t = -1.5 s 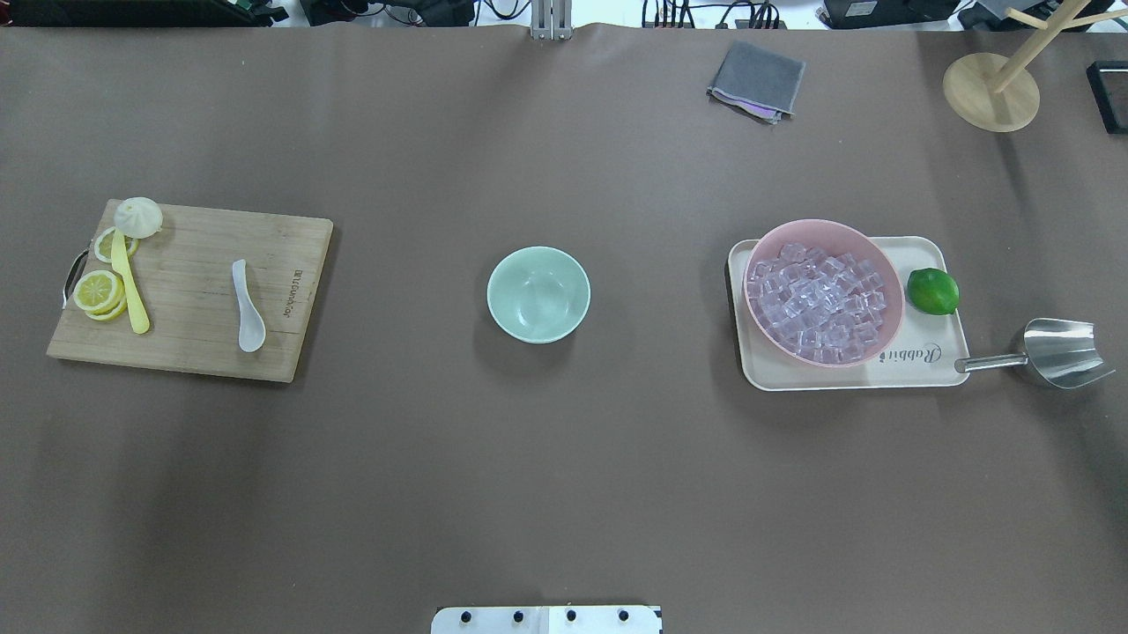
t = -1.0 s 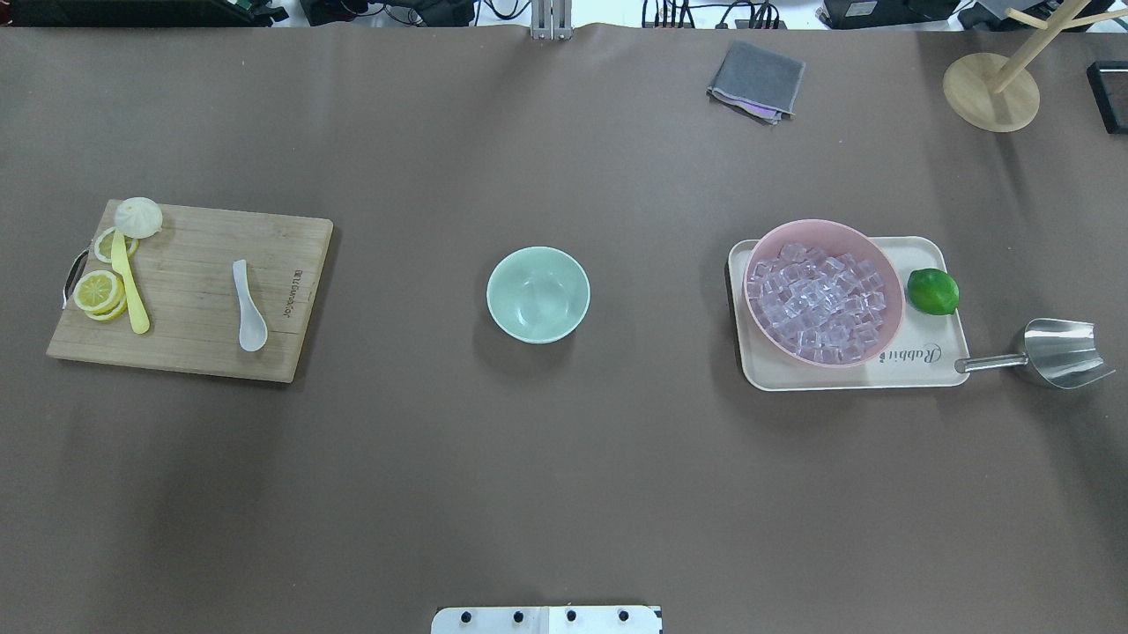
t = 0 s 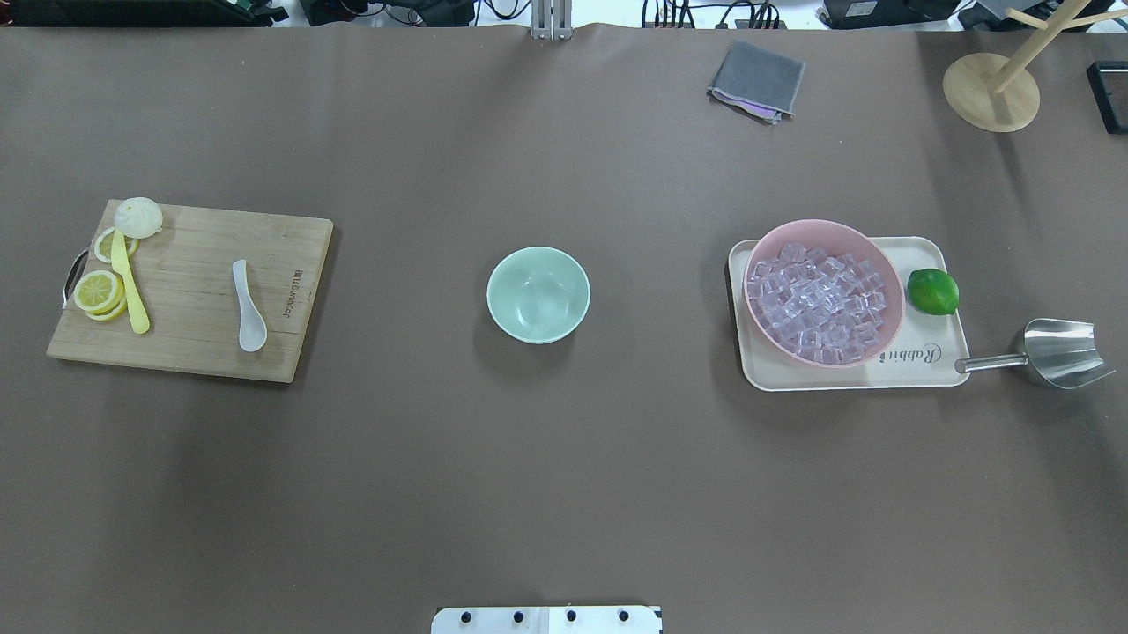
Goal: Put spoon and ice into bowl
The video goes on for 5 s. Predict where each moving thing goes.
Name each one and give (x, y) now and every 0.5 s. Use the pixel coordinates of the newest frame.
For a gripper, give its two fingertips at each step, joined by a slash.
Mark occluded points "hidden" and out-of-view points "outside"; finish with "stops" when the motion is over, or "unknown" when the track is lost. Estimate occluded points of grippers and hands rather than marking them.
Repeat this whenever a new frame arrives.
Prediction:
white ceramic spoon: (248, 308) (248, 308) (248, 308) (259, 305) (280, 298) (301, 291) (403, 279) (507, 267) (536, 268) (540, 274) (543, 280)
robot's left gripper: outside outside/(44, 163) (153, 227)/(214, 214) (219, 284)/(272, 274) (229, 296)/(262, 290) (289, 274)/(300, 272) (424, 249)/(435, 246) (506, 245)/(517, 241) (529, 243)/(540, 240) (513, 245)/(553, 232) (499, 243)/(560, 223)
robot's right gripper: outside (1046, 176)/(1106, 169) (877, 214)/(938, 206) (801, 238)/(856, 225) (778, 240)/(833, 226) (773, 239)/(826, 225) (776, 252)/(826, 237) (806, 276)/(855, 262) (802, 291)/(849, 278) (800, 300)/(838, 289) (808, 298)/(824, 293)

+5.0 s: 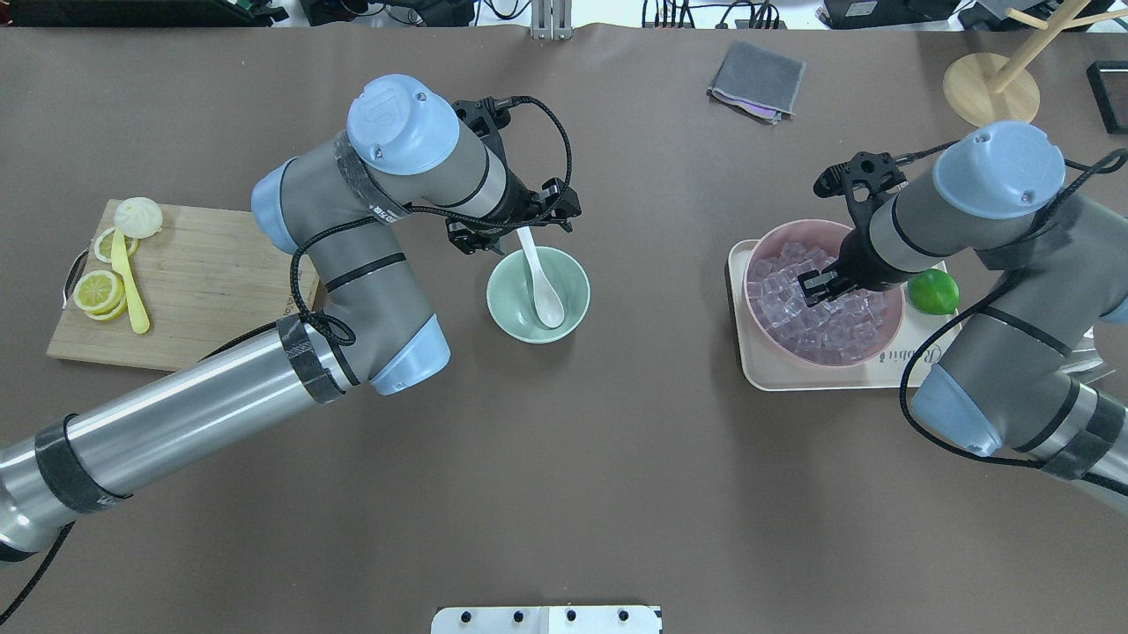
clear ice cube: (812, 294) hidden hidden hidden hidden (524, 289) stops
robot's left gripper: (499, 242)/(560, 223) (449, 206)/(511, 182) (269, 180)/(330, 161) (167, 188)/(227, 176) (150, 193)/(211, 182) (87, 183)/(149, 177) outside/(0, 225) outside outside outside outside
robot's right gripper: (808, 297)/(824, 292) (763, 252)/(779, 248) (597, 277)/(616, 275) (517, 305)/(537, 305) (595, 254)/(660, 256) (858, 187)/(922, 177) (1040, 209)/(1102, 187) outside outside outside outside

